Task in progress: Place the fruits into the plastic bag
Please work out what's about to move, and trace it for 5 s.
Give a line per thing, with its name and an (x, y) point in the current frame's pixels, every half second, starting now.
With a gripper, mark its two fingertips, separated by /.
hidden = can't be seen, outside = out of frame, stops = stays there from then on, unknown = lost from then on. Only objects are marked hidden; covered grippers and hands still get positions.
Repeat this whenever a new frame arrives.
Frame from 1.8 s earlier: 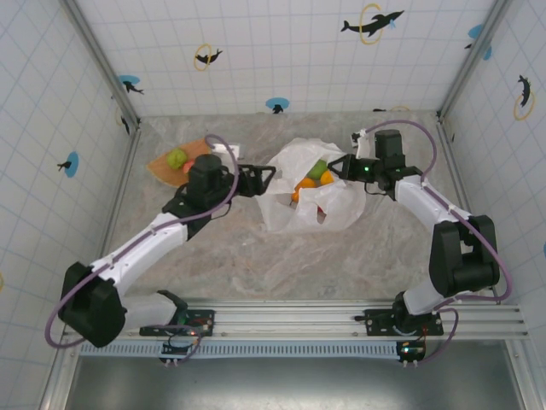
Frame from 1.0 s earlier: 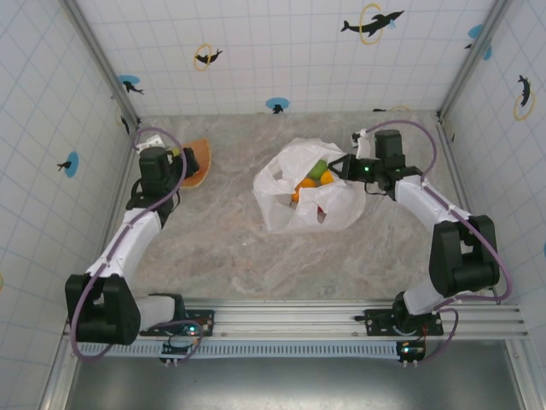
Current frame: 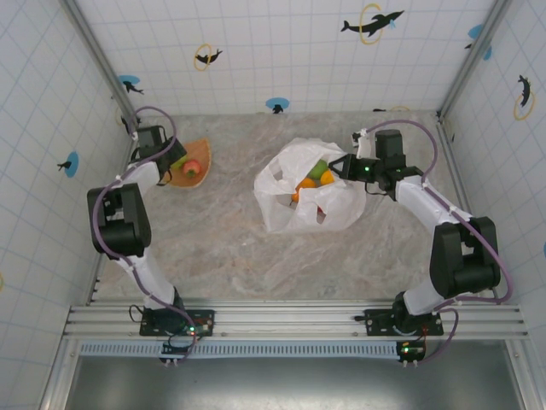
green pear: (177, 159) hidden hidden hidden (281, 198) hidden hidden hidden hidden (300, 186) (299, 192)
orange pear: (304, 189) (304, 189) (304, 189) (304, 189) (304, 189) (306, 186) (311, 181) (315, 175) (317, 173) (316, 176) (315, 179)
red apple: (321, 208) (321, 208) (321, 208) (321, 208) (321, 208) hidden hidden hidden hidden (324, 190) (325, 194)
robot's left gripper: (159, 159)/(179, 145) (167, 163)/(185, 150) (169, 163)/(184, 154) (163, 144)/(178, 134) (259, 183)/(273, 186) (280, 201)/(294, 206) (291, 191)/(307, 194) (292, 180)/(310, 182) (288, 179)/(310, 181) (270, 181)/(293, 186) (231, 169)/(257, 171)
robot's right gripper: (329, 165)/(329, 165) (329, 165)/(329, 165) (329, 166)/(329, 166) (329, 166)/(329, 166) (329, 166)/(329, 166) (329, 166)/(329, 166) (328, 166)/(328, 166) (327, 167)/(327, 167) (328, 168)/(328, 168) (327, 175)/(327, 175) (329, 184)/(329, 184)

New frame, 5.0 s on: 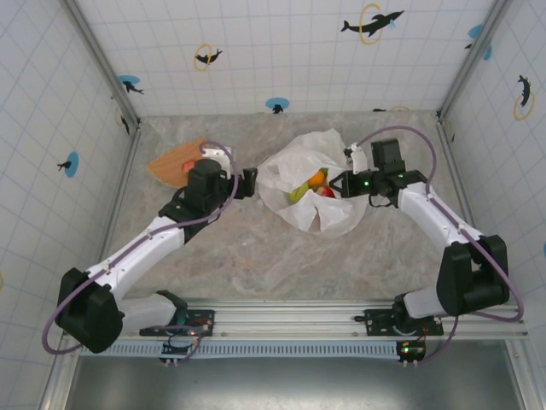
red fruit with green top: (191, 167) (191, 167) (191, 167) (194, 166) (201, 161) (207, 157) (212, 155) hidden hidden hidden hidden
robot's left gripper: (230, 169)/(256, 171) (181, 174)/(206, 165) (171, 168)/(194, 156) (180, 168)/(200, 158) (185, 169)/(200, 162) (183, 158)/(198, 150) (234, 166)/(248, 162) (278, 193)/(291, 195) (308, 198)/(320, 203) (304, 194)/(320, 199) (278, 179)/(296, 184)
robot's right gripper: (329, 184)/(329, 184) (342, 183)/(342, 183) (338, 179)/(339, 179) (337, 179)/(337, 179) (336, 179)/(336, 179) (336, 179)/(336, 179) (333, 179)/(333, 179) (331, 176)/(331, 176) stops

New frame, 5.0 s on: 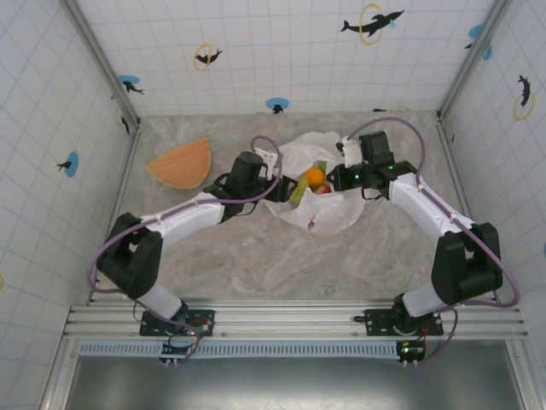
green pear: (299, 190) (298, 190) (298, 190) (300, 184) (303, 176) hidden hidden hidden (299, 190) stops
white plastic bag: (312, 183) (311, 183) (311, 183) (313, 174) (315, 165) (315, 172) (313, 177) (308, 179) (298, 186) (294, 189) (293, 190)
orange pear: (313, 177) (313, 177) (313, 177) (310, 174) (305, 171) hidden hidden hidden (285, 184) stops
dark green fruit: (320, 168) (320, 169) (321, 169) (320, 168) (317, 167) hidden hidden hidden (310, 180) stops
red apple: (322, 192) (322, 192) (323, 192) (324, 194) (326, 197) hidden hidden hidden (291, 218) stops
robot's left gripper: (278, 180)/(297, 184) (247, 191)/(268, 191) (266, 208)/(275, 206) (280, 191)/(280, 191) (294, 152)/(294, 152) (288, 162)/(288, 162) (280, 166)/(284, 166) (267, 158)/(281, 158) (240, 164)/(264, 164) (198, 179)/(227, 172) (161, 212)/(188, 197)
robot's right gripper: (327, 178)/(327, 178) (327, 179)/(327, 179) (327, 179)/(327, 179) (332, 173)/(332, 173) (349, 149)/(349, 149) (347, 154)/(347, 154) (345, 161)/(347, 160) (338, 156)/(355, 155) (343, 141)/(367, 140) (368, 151)/(399, 155) (380, 190)/(410, 197)

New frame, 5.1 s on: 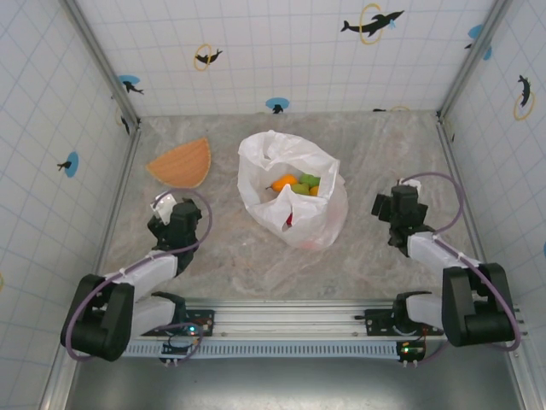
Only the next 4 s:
robot's left gripper: (156, 215)/(183, 200) (155, 222)/(183, 212) (157, 219)/(186, 212) stops
robot's right gripper: (382, 197)/(412, 205) (380, 212)/(410, 218) stops

